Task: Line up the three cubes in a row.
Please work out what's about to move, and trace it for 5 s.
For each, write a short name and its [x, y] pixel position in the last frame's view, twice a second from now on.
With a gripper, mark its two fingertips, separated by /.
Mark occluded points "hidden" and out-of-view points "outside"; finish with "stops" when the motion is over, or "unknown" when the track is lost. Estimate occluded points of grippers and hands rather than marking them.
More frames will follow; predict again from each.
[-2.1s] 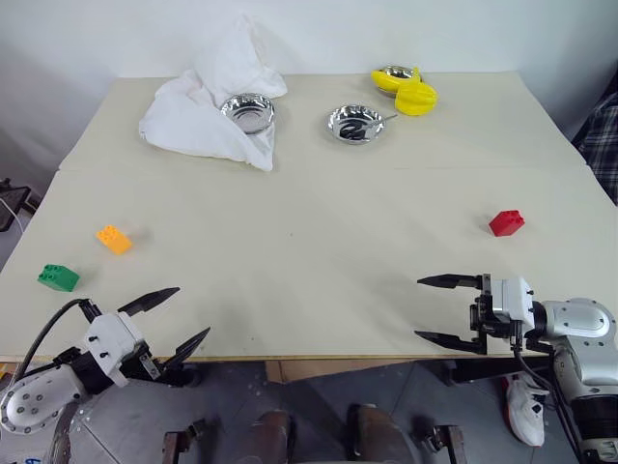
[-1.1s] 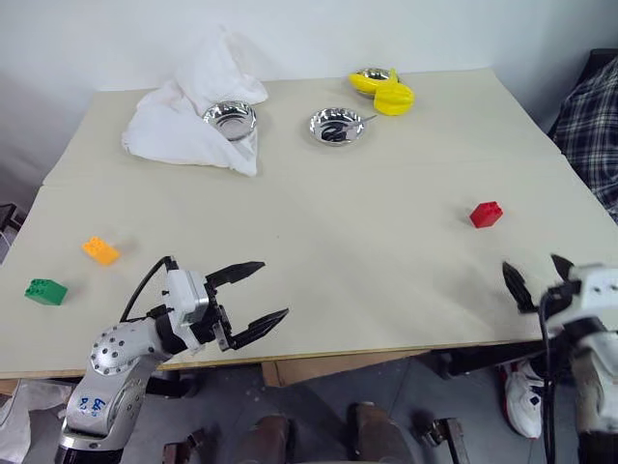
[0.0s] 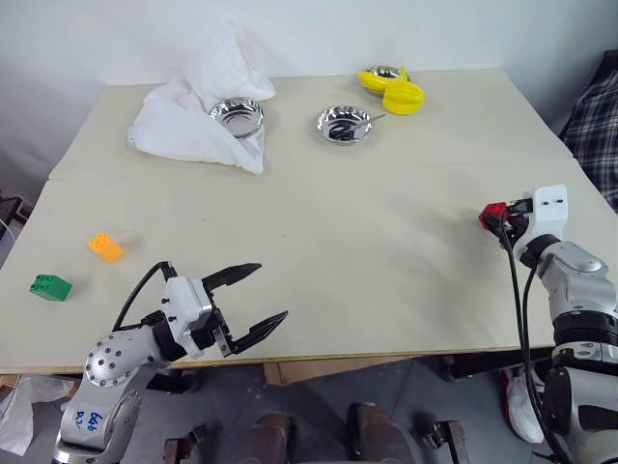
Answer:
red toy brick: [494, 216] [394, 231] [387, 252] [391, 258] [395, 258] [396, 259] stops
green toy brick: [50, 287] [43, 292] [49, 286] [49, 285] [47, 286] [49, 285] [58, 279] [59, 277] [55, 279] [73, 279] [187, 266]
orange toy brick: [105, 247] [99, 250] [104, 246] [105, 245] [104, 245] [105, 245] [113, 240] [115, 239] [111, 240] stops
left gripper: [262, 265]/[288, 311] [245, 269]/[267, 315] [238, 275]/[260, 322] [233, 278]/[255, 324] [233, 276]/[255, 322] [162, 294]/[198, 322] [36, 328]/[74, 326] [3, 318]/[42, 308] [13, 289]/[61, 281] [58, 280]/[93, 278] [181, 260]/[202, 277]
right gripper: [502, 206]/[483, 218] [392, 218]/[386, 244] [383, 241]/[381, 264] [387, 246]/[386, 271] [394, 241]/[394, 273] [399, 236]/[403, 278] [391, 249]/[395, 298] [377, 251]/[380, 302] [370, 245]/[369, 298] [371, 250]/[369, 304] [403, 249]/[397, 300]

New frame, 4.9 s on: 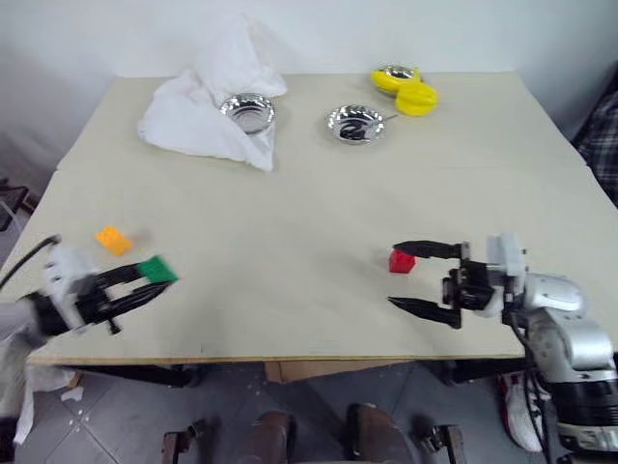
green toy brick: [157, 271] [307, 246] [323, 255] [334, 255] [331, 254] [328, 255] [337, 256] [331, 256] [325, 256] [323, 256] [332, 255]
orange toy brick: [113, 240] [99, 246] [112, 239] [116, 237] [111, 240] [105, 243] [119, 236] [108, 240] [98, 245] [101, 249] [181, 240]
left gripper: [150, 266]/[174, 281] [305, 237]/[313, 258] [322, 245]/[327, 266] [333, 245]/[339, 267] [310, 234]/[313, 273] [174, 247]/[196, 280] [7, 326]/[64, 317] [44, 267]/[89, 269] [78, 241]/[120, 248] [93, 246]/[125, 251] [176, 232]/[199, 249]
right gripper: [393, 246]/[388, 299] [445, 258]/[433, 306] [449, 266]/[433, 315] [446, 268]/[430, 316] [432, 265]/[418, 314] [398, 250]/[389, 301] [372, 251]/[370, 305] [370, 246]/[368, 301] [379, 236]/[371, 289] [382, 235]/[372, 288] [402, 241]/[392, 294]

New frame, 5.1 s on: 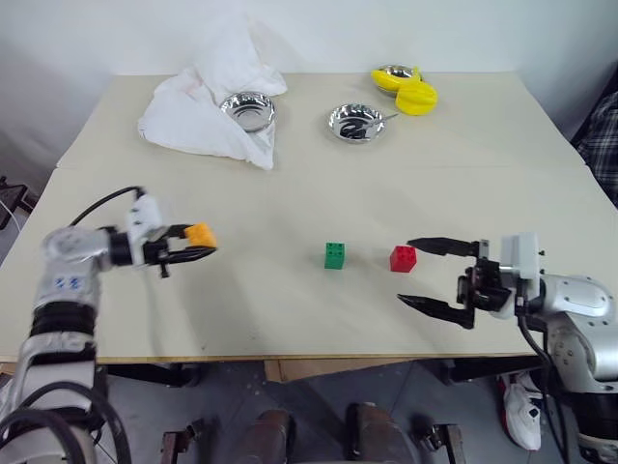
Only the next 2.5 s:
orange toy brick: [201, 237] [278, 257] [285, 254] [273, 252] stops
left gripper: [196, 228]/[217, 248] [279, 245]/[288, 271] [285, 244]/[294, 269] [273, 241]/[284, 265] [266, 243]/[274, 269] [232, 240]/[232, 273]
right gripper: [407, 243]/[397, 296] [433, 262]/[422, 314] [432, 263]/[416, 317] [432, 257]/[416, 311] [430, 256]/[415, 310] [424, 258]/[412, 310]

